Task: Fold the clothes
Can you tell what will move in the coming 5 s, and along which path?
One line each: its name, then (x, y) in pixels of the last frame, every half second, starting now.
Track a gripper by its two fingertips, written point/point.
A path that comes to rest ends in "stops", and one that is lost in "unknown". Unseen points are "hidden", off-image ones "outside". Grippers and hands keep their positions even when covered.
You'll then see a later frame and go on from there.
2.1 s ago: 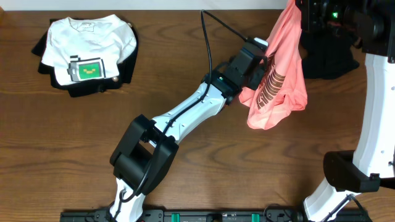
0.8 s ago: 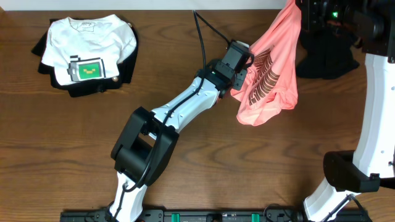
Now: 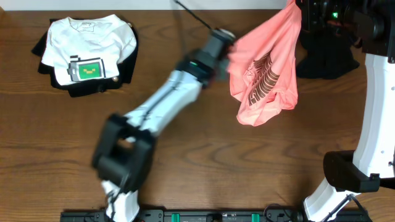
pink T-shirt: (267, 67) (222, 41) (207, 39) (209, 54) (202, 45) (208, 31) (224, 42) (231, 65) (228, 78) (223, 88) (225, 96)
robot's left gripper: (213, 54)/(213, 54) outside outside (125, 1)/(126, 1) outside outside (137, 28)/(138, 28) (145, 93)/(145, 93) (145, 115)/(145, 115) (146, 138)/(147, 138) (148, 151)/(148, 151)
robot's right gripper: (297, 1)/(297, 1) outside outside (291, 29)/(291, 29) (285, 4)/(285, 4) outside (306, 21)/(306, 21) (302, 69)/(302, 69) (287, 98)/(287, 98) (286, 120)/(286, 120) (287, 136)/(287, 136)

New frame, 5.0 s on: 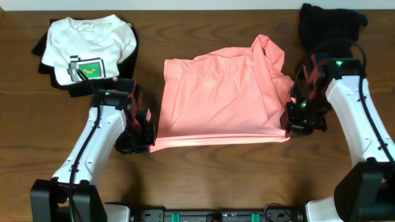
pink T-shirt: (225, 96) (230, 106) (230, 106) (230, 106) (230, 106) (230, 106) (230, 106) (229, 108) (229, 110) stops
robot's left gripper: (148, 151)/(148, 151) (140, 150)/(153, 148) (147, 130)/(159, 128) (158, 109)/(170, 109) (125, 96)/(137, 91) (125, 97)/(138, 91) (126, 97)/(138, 91) (126, 97)/(138, 91) (126, 97)/(138, 91) (125, 97)/(138, 91) (138, 71)/(152, 69)
robot's right gripper: (287, 136)/(287, 136) (287, 140)/(288, 140) (259, 119)/(278, 120) (222, 125)/(237, 114) (205, 141)/(216, 129) (202, 151)/(209, 141) (199, 152)/(206, 142) (206, 151)/(206, 151) (194, 173)/(194, 173) (187, 192)/(194, 174) (195, 98)/(214, 80)

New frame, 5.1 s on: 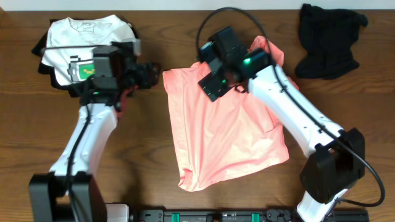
pink T-shirt: (228, 113) (228, 113) (228, 113) (228, 113) (225, 111) (211, 107) stops
robot's left gripper: (146, 65)/(160, 65) (158, 73)/(171, 72) (159, 74)/(171, 73) (172, 74)/(180, 74) (161, 66)/(162, 66) (146, 62)/(147, 62) (148, 65)/(148, 65) (148, 67)/(149, 67) stops
robot's right gripper: (203, 91)/(224, 74) (209, 87)/(231, 72) (208, 89)/(229, 74) (210, 92)/(230, 78) (211, 93)/(231, 79) (220, 61)/(245, 49) (246, 39)/(270, 34) (248, 38)/(264, 37) (248, 32)/(259, 35) (248, 34)/(257, 38) (252, 38)/(261, 41)

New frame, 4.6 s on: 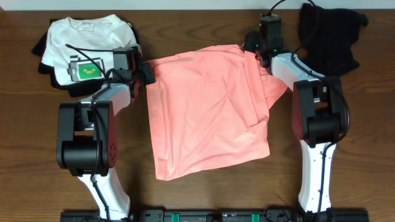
pink T-shirt: (211, 107) (211, 107) (211, 107) (211, 107) (212, 107) (212, 107) (213, 107) (216, 108) (224, 111) stops
robot's right gripper: (247, 35)/(258, 39) (255, 40)/(263, 42) (267, 54)/(281, 56) (264, 74)/(278, 74) (269, 78)/(281, 78) (271, 86)/(281, 86) (286, 94)/(286, 94) (303, 107)/(303, 107) (326, 113)/(326, 113) (326, 125)/(335, 129) (313, 70)/(335, 75)

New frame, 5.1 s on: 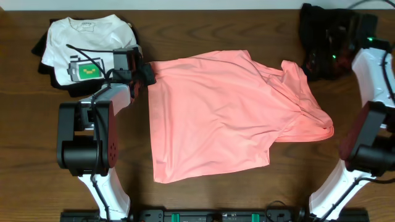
robot's left gripper: (149, 70)/(149, 70) (149, 73)/(150, 73) (149, 74)/(150, 74) (149, 75)/(150, 74) (149, 74)/(150, 74) (140, 72)/(140, 72) (125, 83)/(137, 81) (127, 78)/(139, 75) (123, 92)/(134, 88) (126, 96)/(137, 92) (134, 84)/(134, 83)
robot's right gripper: (305, 60)/(328, 62) (279, 65)/(295, 64) (286, 63)/(288, 63) (301, 44)/(302, 44) (311, 45)/(333, 47) (310, 46)/(338, 51) (291, 60)/(320, 63) (287, 62)/(316, 63) (276, 65)/(305, 62) stops

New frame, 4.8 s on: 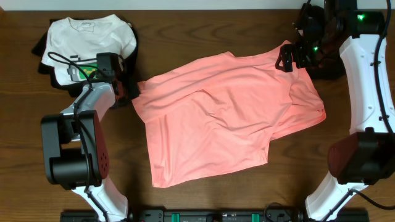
pink T-shirt: (225, 113) (225, 113) (225, 113) (225, 113) (225, 113) (225, 113) (225, 111) (224, 108) (223, 105) stops
robot's left gripper: (131, 91)/(134, 90) (139, 67)/(139, 67) (145, 54)/(148, 53) (134, 82)/(146, 77) (128, 90)/(140, 84) (135, 90)/(140, 86) (147, 79)/(147, 78) (151, 45)/(151, 45) (148, 38)/(149, 38) (136, 68)/(160, 62) (119, 86)/(150, 78)
robot's right gripper: (276, 66)/(305, 63) (276, 65)/(305, 62) (276, 65)/(305, 62) (276, 65)/(305, 62) (276, 66)/(305, 63) (276, 67)/(305, 63) (276, 65)/(305, 62) (276, 62)/(305, 59) (276, 54)/(304, 50) (288, 53)/(317, 53) (304, 69)/(340, 72)

